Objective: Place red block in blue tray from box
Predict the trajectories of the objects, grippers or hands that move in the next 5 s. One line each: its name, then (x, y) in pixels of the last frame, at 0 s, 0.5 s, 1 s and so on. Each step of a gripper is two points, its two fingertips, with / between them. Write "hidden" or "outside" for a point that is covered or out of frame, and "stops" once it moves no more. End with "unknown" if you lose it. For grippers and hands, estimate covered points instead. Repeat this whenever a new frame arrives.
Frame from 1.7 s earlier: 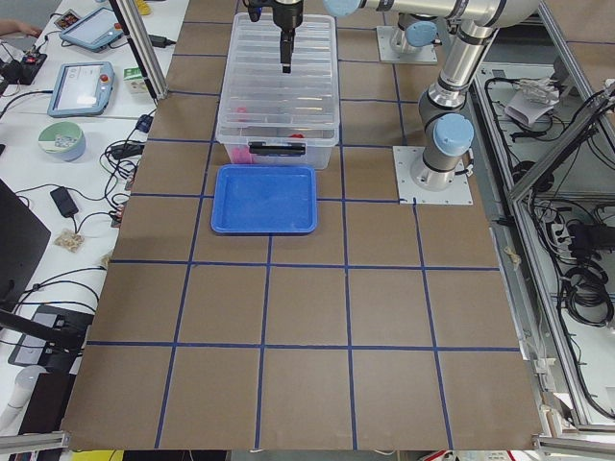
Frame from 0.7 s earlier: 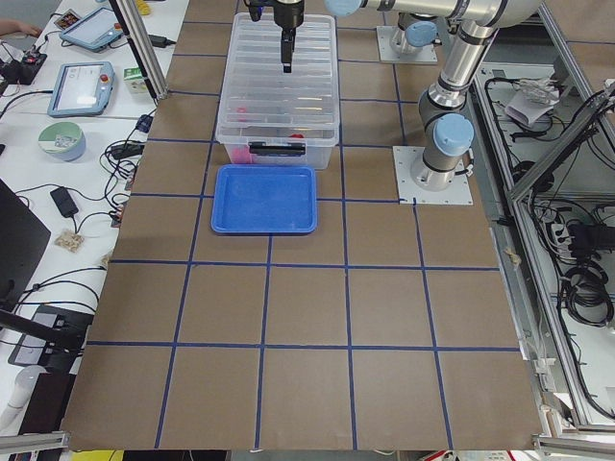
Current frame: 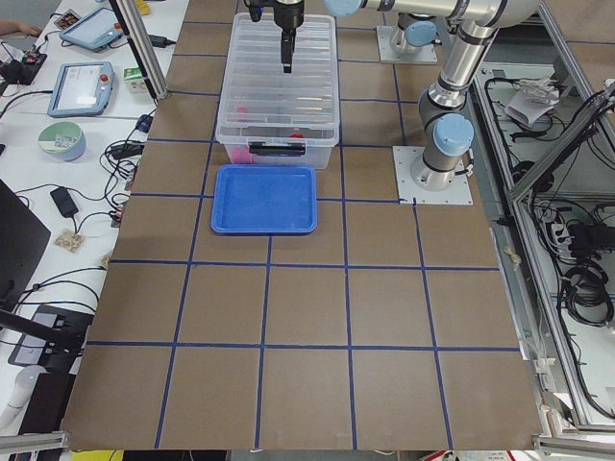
clear plastic box lid: (281, 68) (281, 65) (281, 62) (282, 56) (282, 45) (283, 41) stops
robot's left gripper: (288, 73)/(290, 54) (288, 73)/(290, 54) (288, 73)/(290, 54) (288, 73)/(290, 54) (288, 74)/(290, 55) (288, 75)/(290, 56) (284, 87)/(282, 67) (289, 119)/(283, 100) (294, 132)/(286, 114) (297, 140)/(287, 123) (300, 149)/(290, 132)
robot's right gripper: (286, 6)/outside (283, 21)/(283, 9) (283, 20)/(283, 7) (283, 12)/outside (283, 3)/outside outside outside outside outside outside outside

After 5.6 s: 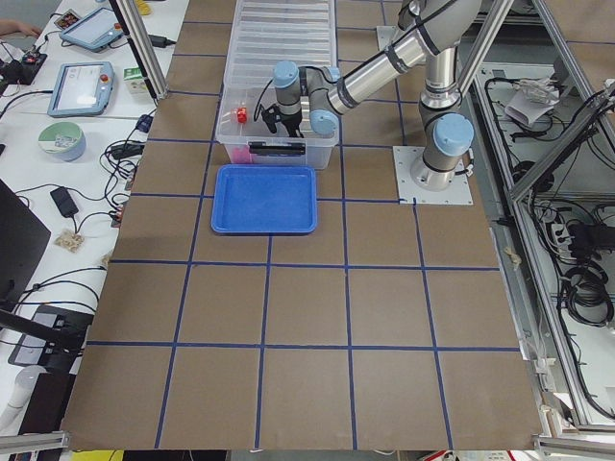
red block: hidden hidden hidden (271, 165) (270, 201) (270, 204) stops
robot's left gripper: (296, 147)/(292, 140) (287, 127)/(284, 120) (276, 118)/(273, 110) (268, 176)/(267, 167) (268, 208)/(268, 199) (272, 212)/(272, 202) (266, 194)/(267, 170) (264, 120)/(265, 99) (274, 78)/(277, 59) (281, 73)/(283, 55) (280, 73)/(282, 53)

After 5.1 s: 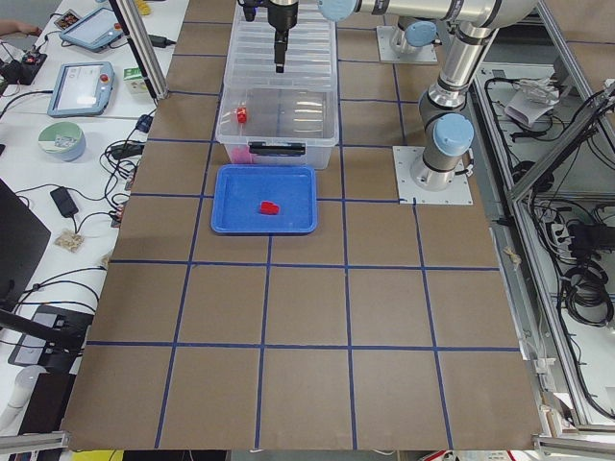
clear plastic box lid: (283, 37) (283, 37) (283, 37) (283, 37) (283, 37) (283, 37) (283, 37) (282, 48) (281, 61) (281, 71) (281, 73)
robot's right gripper: outside outside outside outside outside outside outside outside (286, 11)/(286, 0) (286, 20)/(287, 8) (284, 18)/(284, 6)

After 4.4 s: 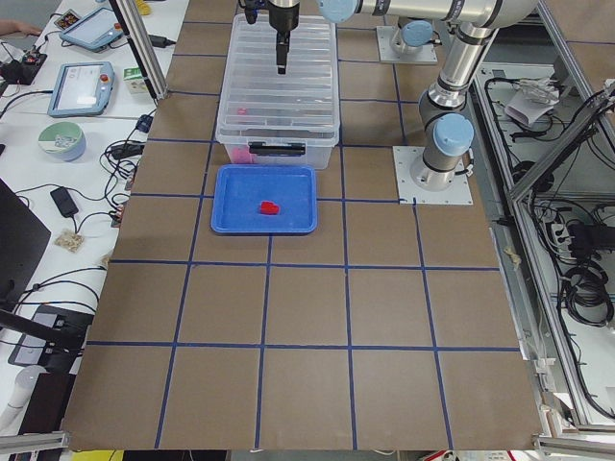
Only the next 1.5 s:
robot's right gripper: (286, 18)/(287, 6) (286, 21)/(286, 9) outside outside

